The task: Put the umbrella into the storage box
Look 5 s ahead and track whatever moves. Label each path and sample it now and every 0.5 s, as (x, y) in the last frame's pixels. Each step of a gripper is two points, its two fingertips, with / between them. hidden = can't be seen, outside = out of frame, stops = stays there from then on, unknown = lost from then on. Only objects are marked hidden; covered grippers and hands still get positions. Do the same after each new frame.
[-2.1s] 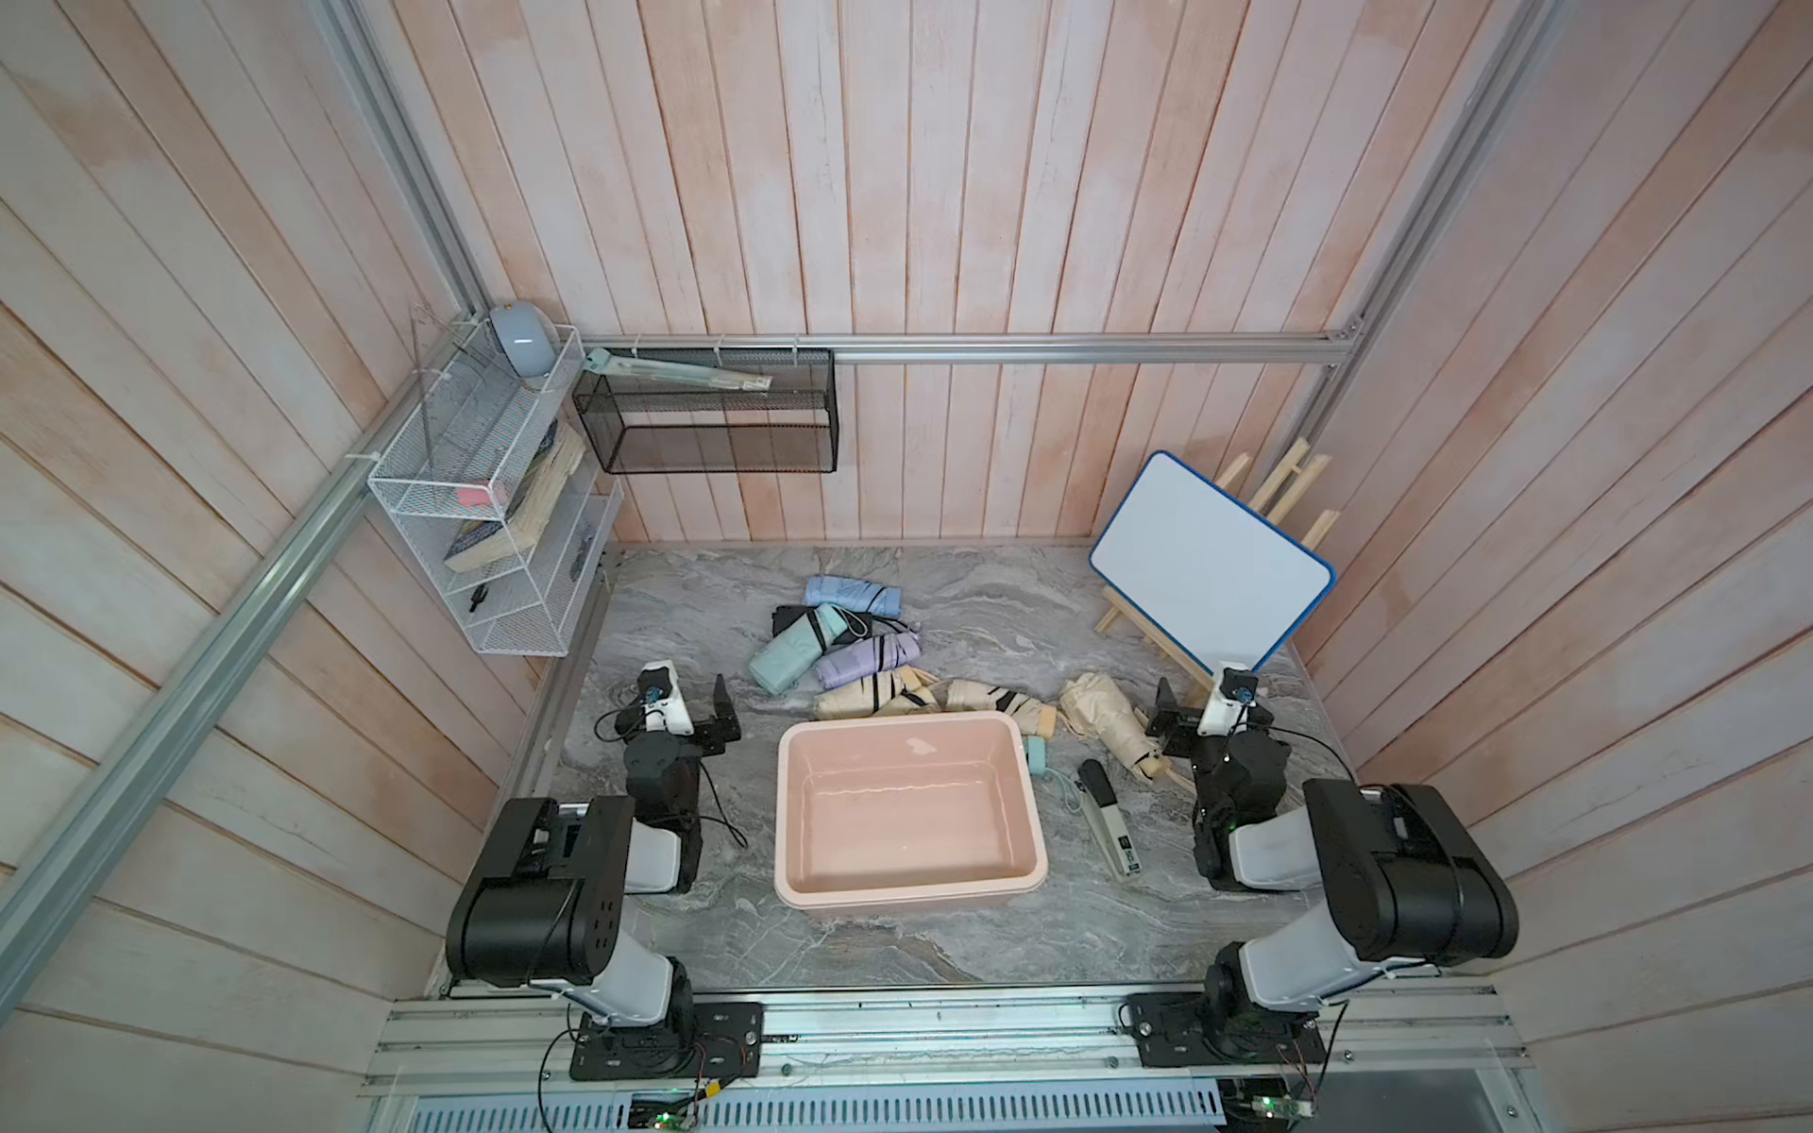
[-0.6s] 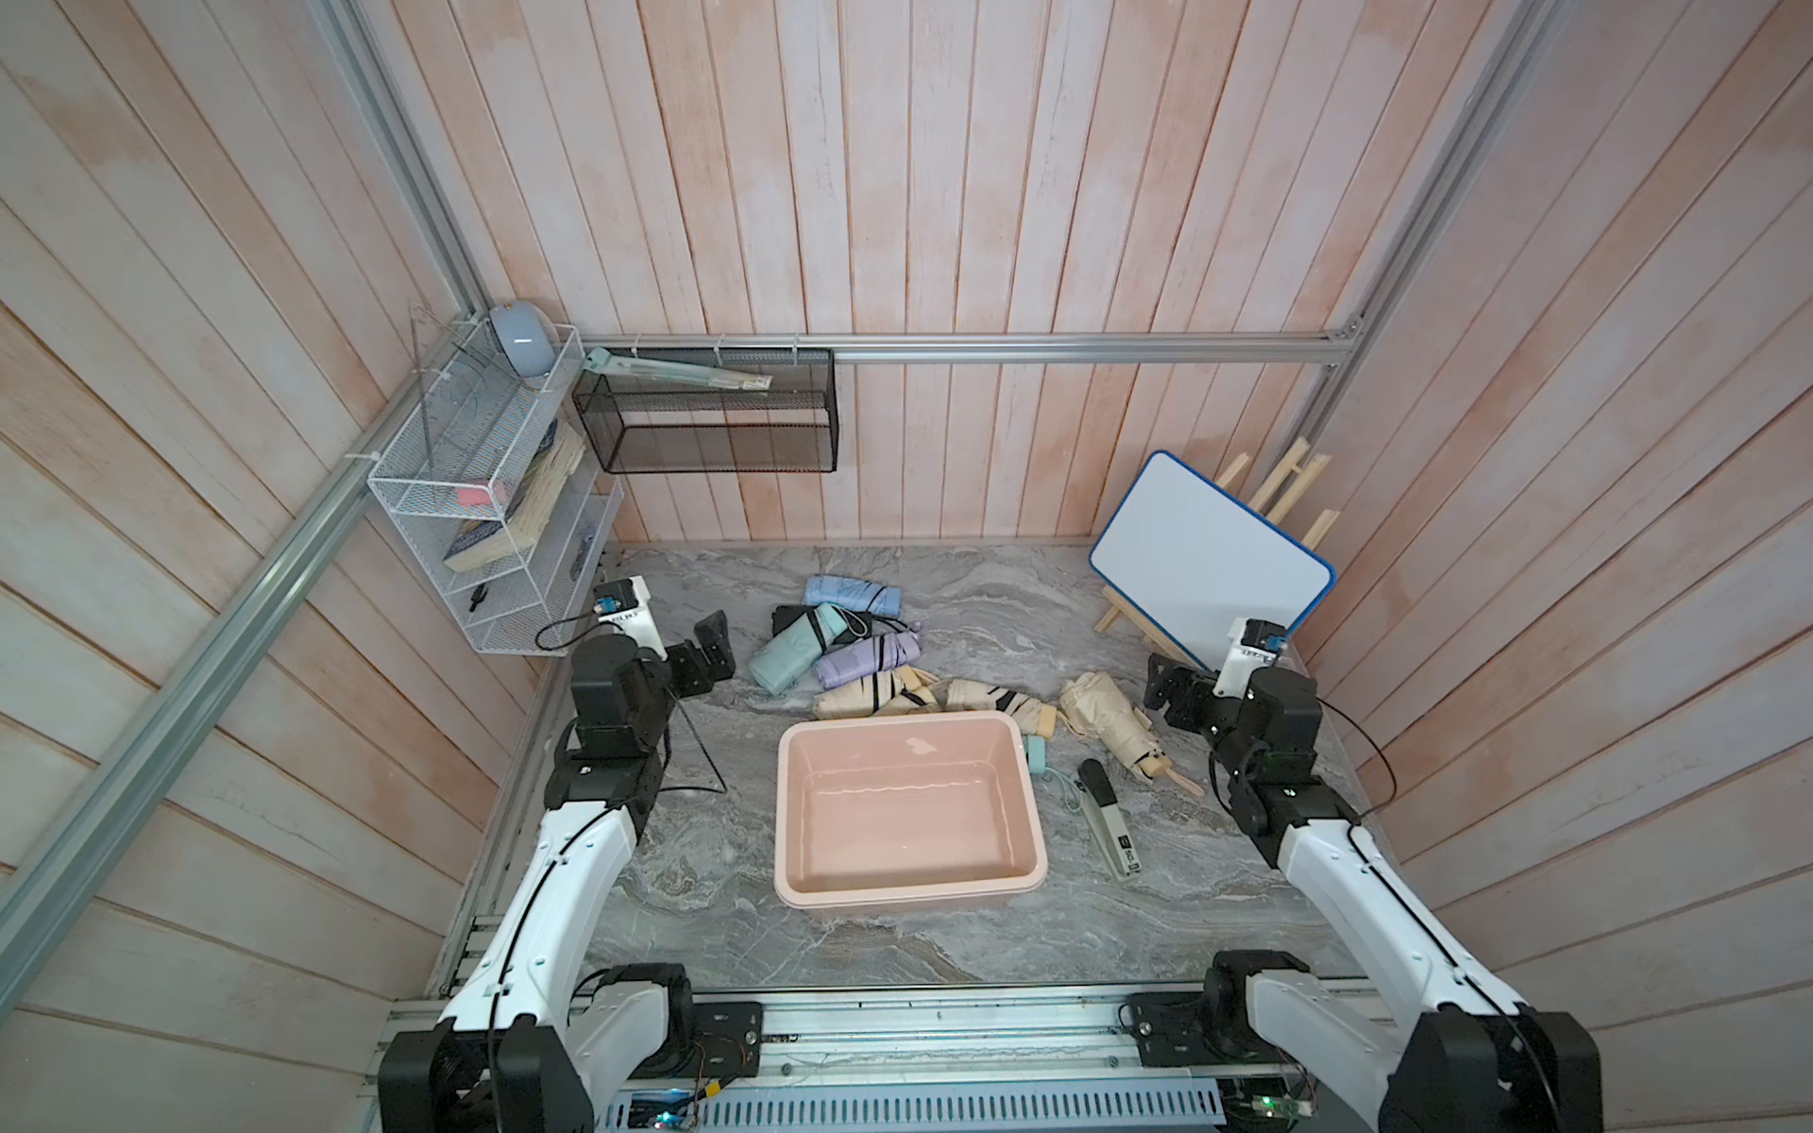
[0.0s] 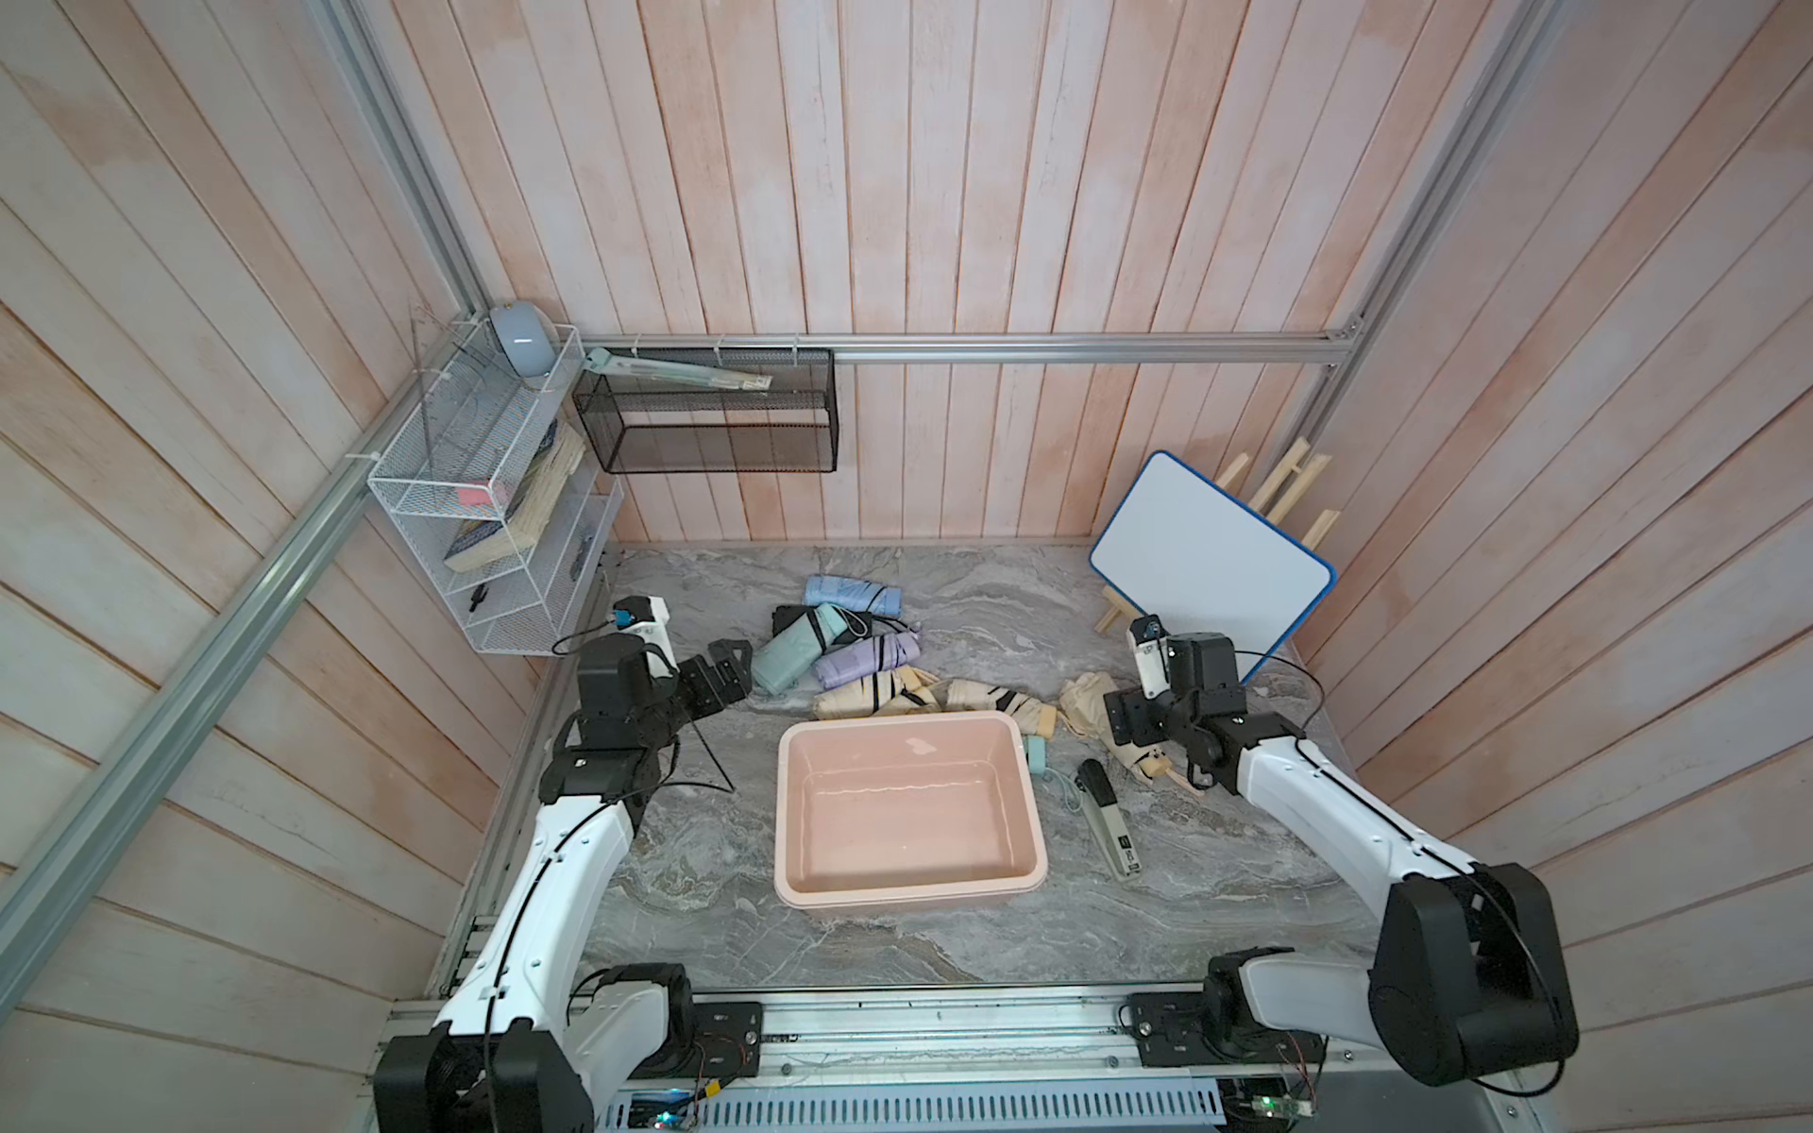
plain beige folded umbrella: (1116, 728) (1116, 728) (1119, 725) (1122, 722) (1099, 679) (1020, 674) (985, 656) (984, 636) (983, 617) (981, 599) (980, 581)
robot's left gripper: (688, 670)/(748, 647) (689, 669)/(749, 646) (688, 664)/(747, 639) (688, 641)/(744, 613) (804, 615)/(848, 581) (914, 644)/(943, 603) (941, 670)/(970, 631) (953, 661)/(962, 647) (930, 626)/(940, 616) (942, 598)/(962, 605) (945, 604)/(967, 619)
robot's right gripper: (1111, 706)/(1175, 688) (1109, 743)/(1161, 711) (1113, 753)/(1152, 725) (1134, 734)/(1154, 719) (1109, 695)/(1128, 675) (1044, 683)/(1054, 658) (1001, 664)/(1008, 639) (1000, 659)/(1006, 635) (1012, 641)/(1075, 585) (1010, 587)/(1051, 617) (1003, 553)/(1017, 608)

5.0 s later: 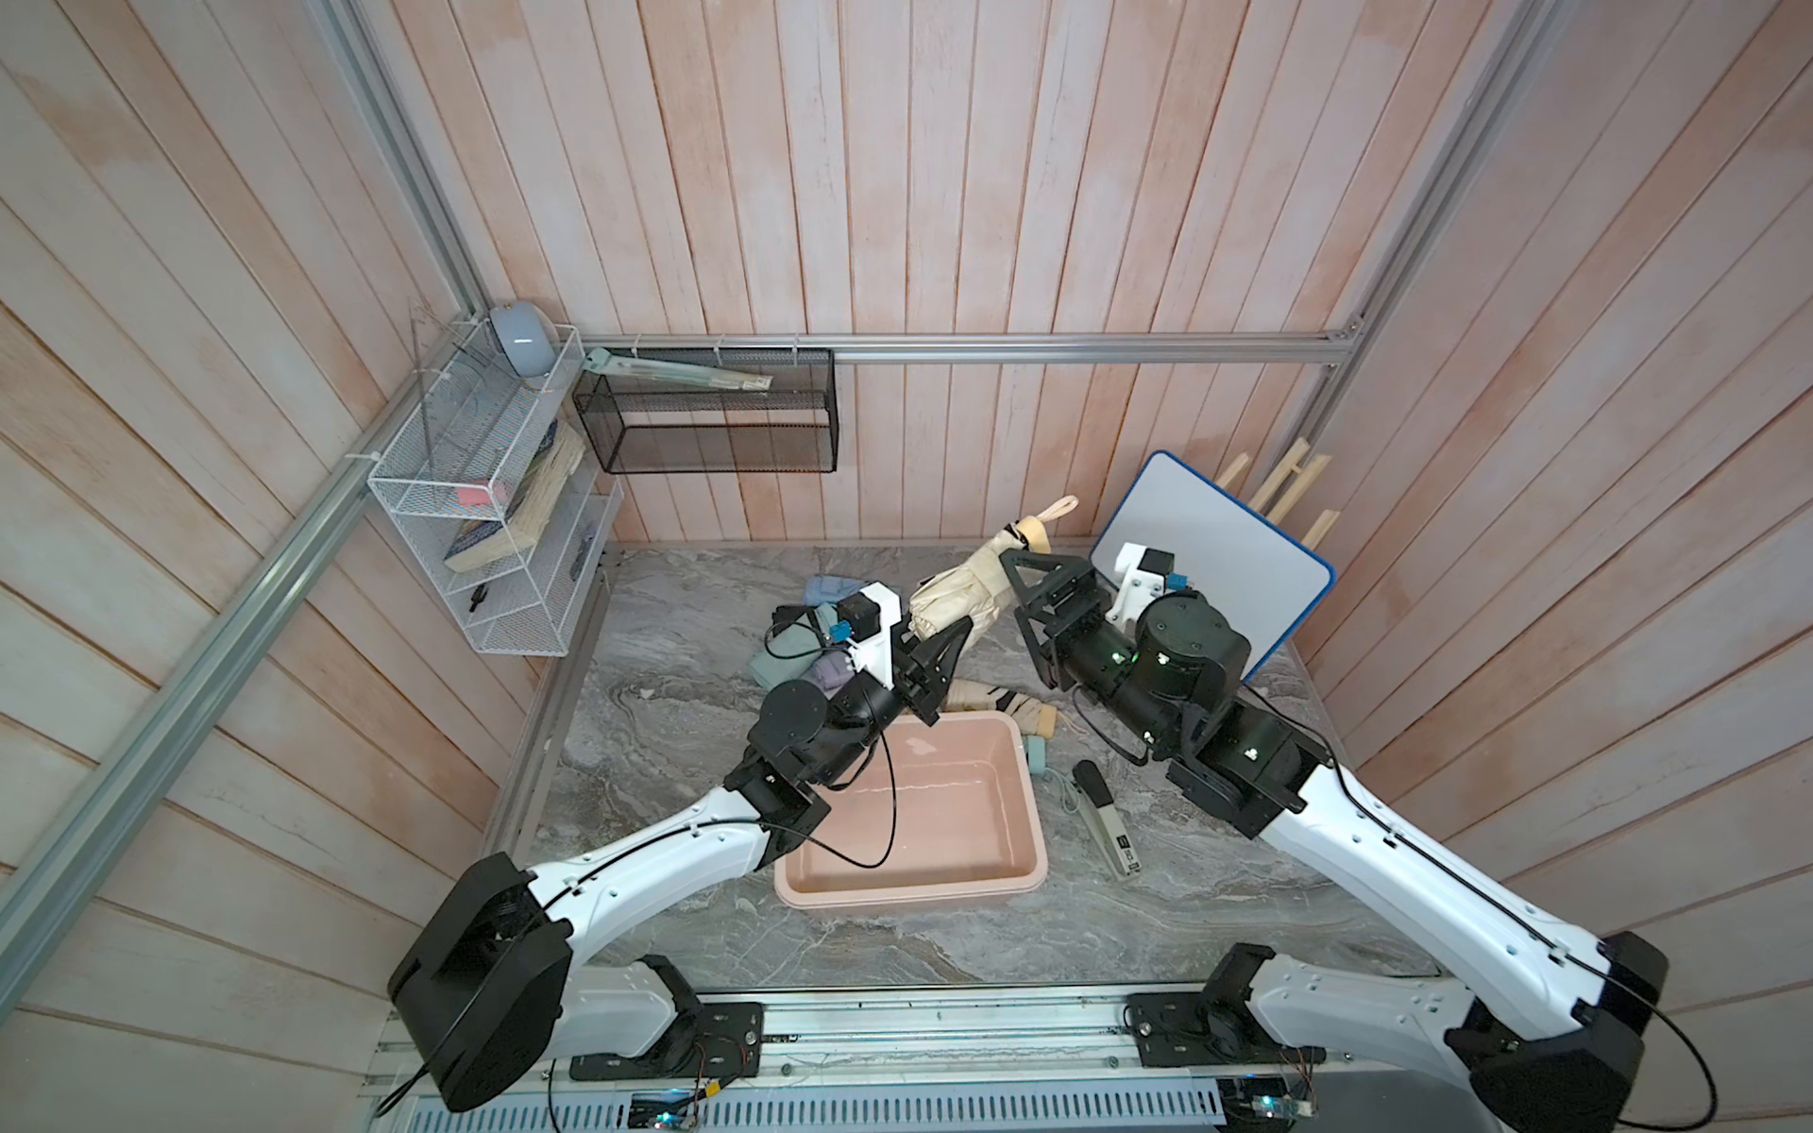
plain beige folded umbrella: (980, 581) (978, 594) (975, 606) (941, 668) (898, 742) (856, 816) (843, 846) (829, 854) (832, 850) (814, 850) (787, 853)
pink storage box: (909, 807) (909, 807) (909, 807) (909, 807) (909, 807) (909, 807) (909, 812) (908, 818) (911, 816) (891, 816) (858, 816)
robot's left gripper: (945, 604)/(967, 619) (947, 610)/(970, 629) (923, 605)/(977, 653) (803, 621)/(877, 663) (766, 740)/(832, 717) (758, 812)/(808, 775) (763, 830)/(801, 795) (775, 831)/(798, 811) (789, 818)/(800, 812) (764, 821)/(776, 816) (727, 831)/(739, 825)
robot's right gripper: (1003, 553)/(1017, 608) (973, 557)/(984, 605) (964, 571)/(971, 601) (930, 648)/(951, 671) (852, 746)/(885, 757) (829, 794)/(863, 798) (820, 831)/(856, 831) (807, 846)/(862, 841) (853, 776)/(896, 775) (1001, 666)/(1049, 668) (1023, 701)/(1064, 669)

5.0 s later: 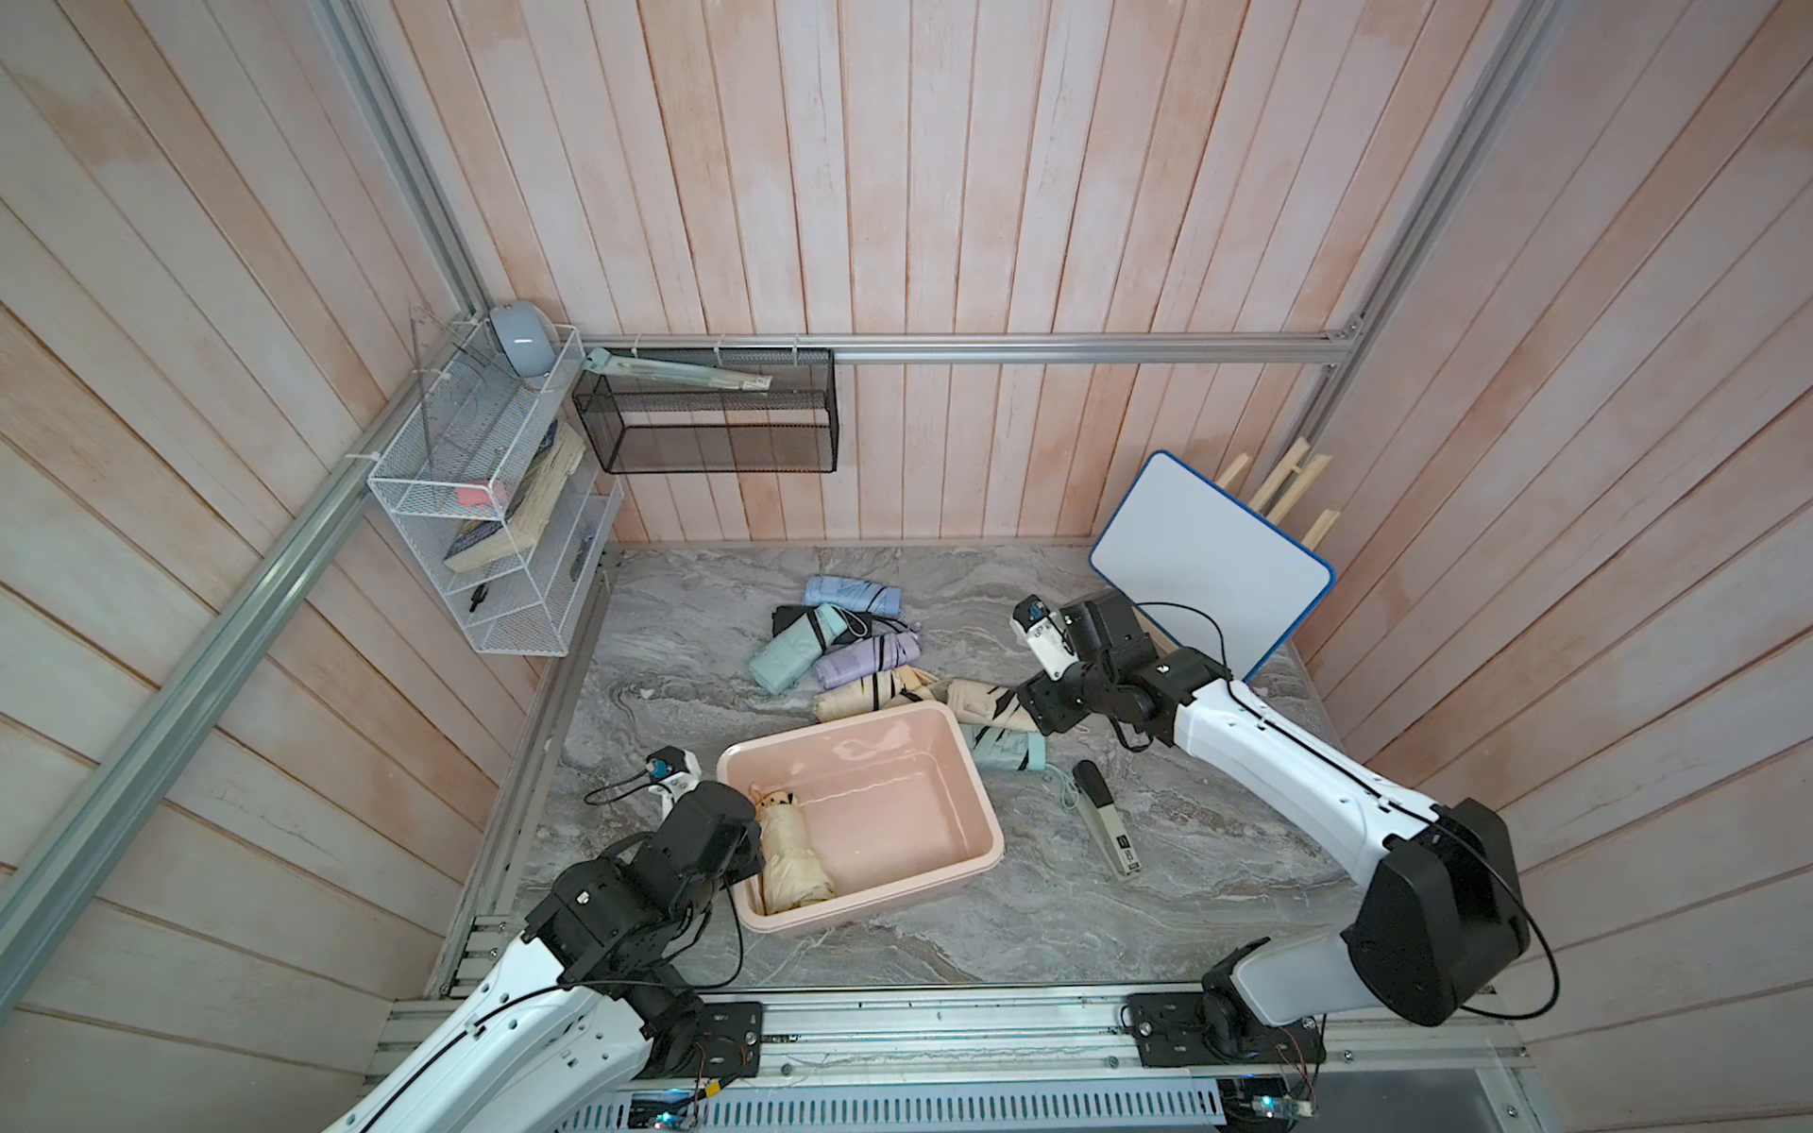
beige umbrella with black stripes: (1000, 705) (1000, 705) (1000, 705) (998, 703) (997, 702) (997, 702) (994, 697) (1023, 637) (1028, 659) (1004, 693) (986, 714)
robot's left gripper: (729, 831)/(741, 825) (701, 824)/(751, 800) (699, 785)/(760, 757) (700, 751)/(765, 727) (704, 741)/(770, 719) (706, 737)/(772, 715) (712, 721)/(779, 698) (742, 685)/(803, 660) (854, 670)/(911, 655) (926, 701)/(975, 696) (942, 713)/(972, 710)
robot's right gripper: (1021, 700)/(1063, 669) (1017, 717)/(1043, 673) (1001, 717)/(1019, 672) (992, 717)/(1005, 672) (995, 726)/(1007, 681) (995, 733)/(1005, 691) (999, 718)/(1005, 690) (1025, 662)/(1036, 630) (1041, 683)/(1053, 644) (1003, 727)/(1010, 684) (988, 740)/(992, 696)

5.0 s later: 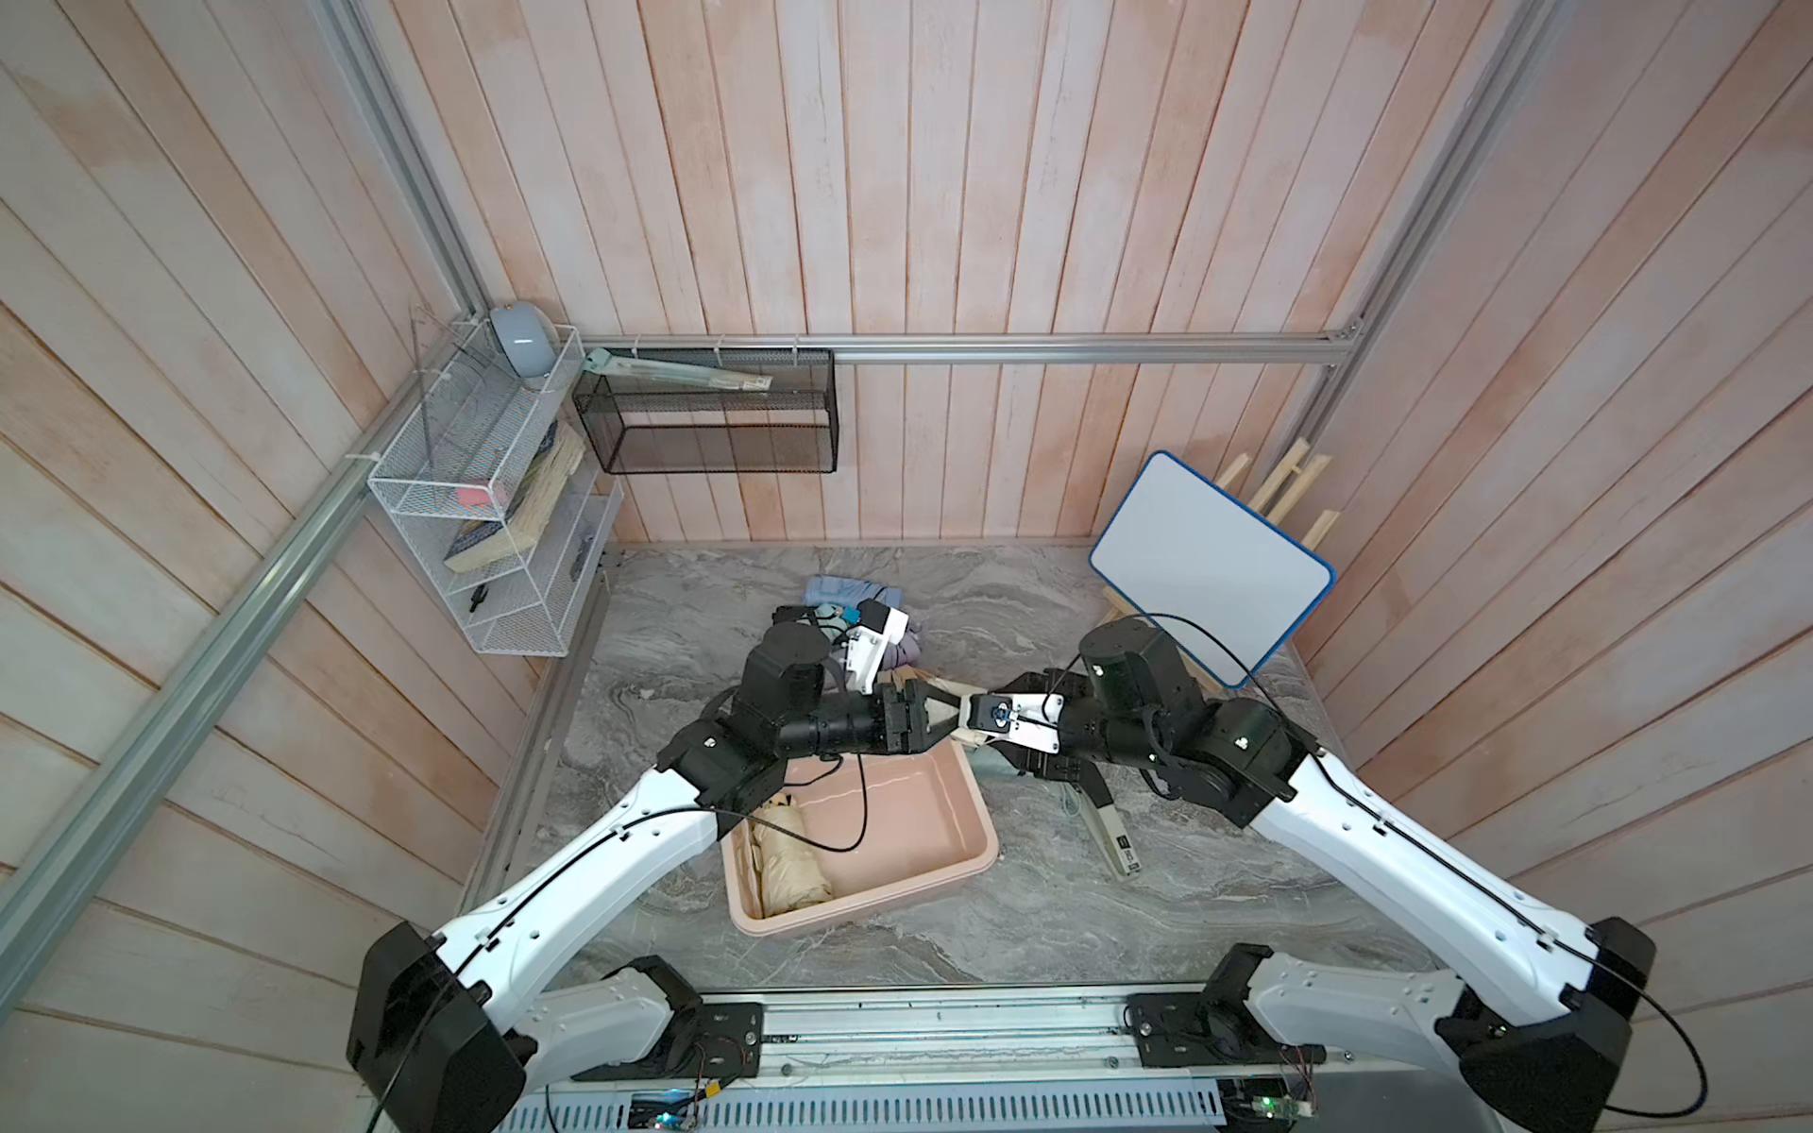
beige umbrella with black stripes: (986, 714) (979, 704) (970, 656) (942, 612) (937, 599) (943, 607) (932, 628) (901, 679) (835, 766) (845, 819) (847, 838)
robot's left gripper: (942, 713)/(972, 710) (948, 708)/(963, 707) (931, 651)/(948, 651) (902, 620)/(921, 627) (906, 607)/(928, 624) (912, 617)/(934, 639) (888, 610)/(939, 660) (741, 685)/(803, 692) (718, 809)/(777, 767) (712, 840)/(758, 796) (721, 836)/(755, 804)
robot's right gripper: (988, 740)/(992, 696) (982, 748)/(993, 683) (983, 677)/(1028, 637) (996, 590)/(1022, 624) (956, 569)/(959, 625) (951, 573)/(949, 619) (936, 583)/(938, 615) (877, 650)/(904, 670) (803, 755)/(840, 751) (818, 814)/(853, 806) (823, 841)/(856, 832)

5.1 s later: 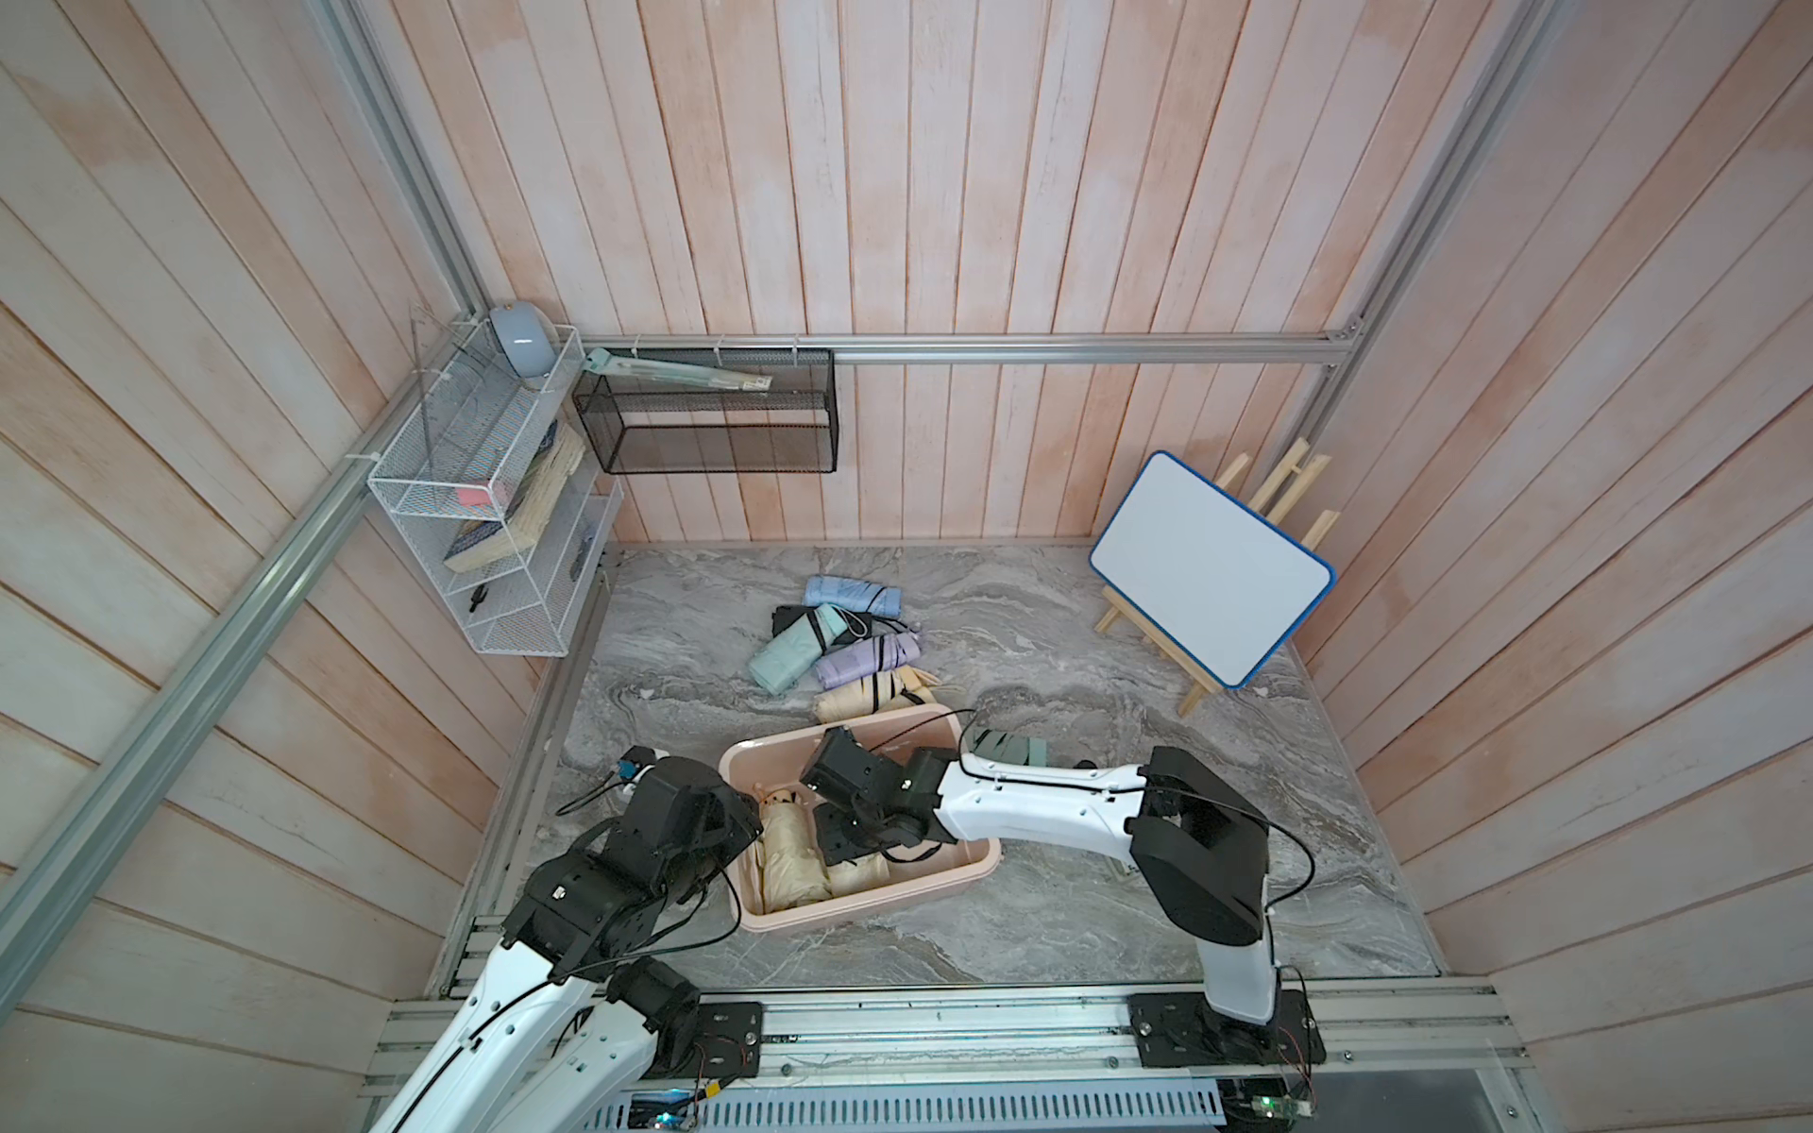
robot's left gripper: (722, 834)/(755, 803) (723, 832)/(756, 803) (710, 834)/(759, 797) (717, 821)/(740, 805) (695, 825)/(730, 799) (681, 818)/(735, 778) (679, 814)/(734, 773) (673, 808)/(732, 767) (671, 799)/(732, 759) stops
robot's right gripper: (818, 841)/(854, 830) (808, 805)/(861, 790) (901, 661)/(952, 657) (1022, 679)/(1069, 659) (1024, 665)/(1072, 672) (1028, 691)/(1048, 746) (987, 710)/(996, 772) (972, 720)/(981, 783) (979, 727)/(987, 784) (983, 734)/(988, 771) (1010, 723)/(1014, 757)

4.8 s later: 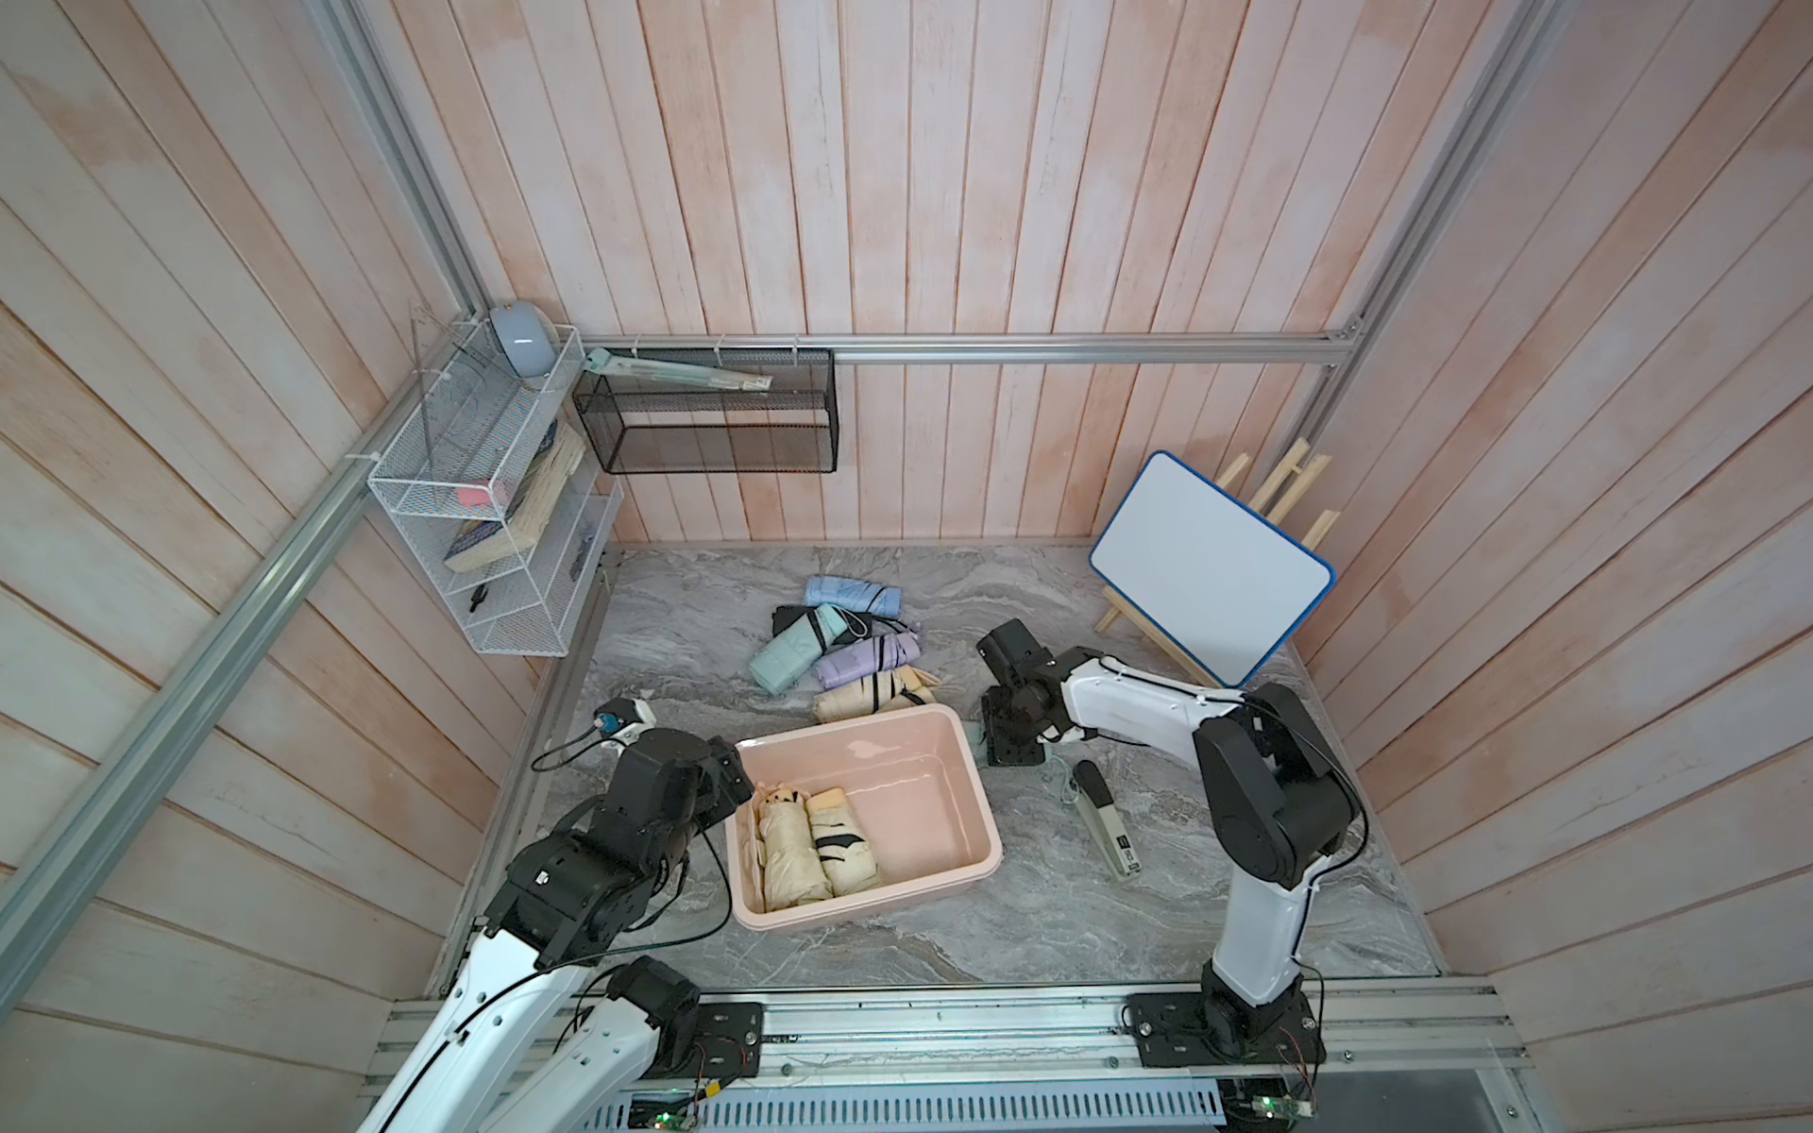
plain beige folded umbrella: (790, 850) (790, 850) (790, 850) (790, 850) (797, 845) (806, 842) (810, 841) (826, 839) (845, 836) (864, 833) (893, 822)
beige umbrella with black stripes: (839, 838) (839, 838) (839, 838) (839, 838) (848, 836) (857, 836) (861, 836) (877, 835) (896, 834) (915, 833) (944, 825)
mint green folded umbrella: (1006, 742) (1025, 722) (1062, 683) (946, 674) (873, 761) (901, 815) (912, 829) (927, 829) (945, 828) (963, 827) (992, 819)
pink storage box: (861, 813) (861, 813) (861, 813) (861, 813) (868, 813) (879, 813) (883, 813) (901, 812) (922, 811) (943, 810) (975, 802)
robot's left gripper: (671, 788)/(734, 751) (669, 788)/(733, 750) (676, 805)/(733, 767) (708, 822)/(750, 796) (730, 814)/(753, 802) (746, 808)/(763, 800) (747, 807)/(765, 799) (748, 807)/(765, 799) (765, 800)/(775, 796) (815, 791)/(824, 788) (818, 787)/(869, 768)
robot's right gripper: (992, 728)/(996, 762) (1044, 701)/(1051, 736) (1075, 650)/(1096, 681) (934, 644)/(967, 658) (837, 738)/(875, 734) (881, 811)/(917, 800) (892, 833)/(927, 822) (877, 827)/(922, 814) (874, 751)/(928, 744) (963, 719)/(1013, 724) (1021, 709)/(1070, 717)

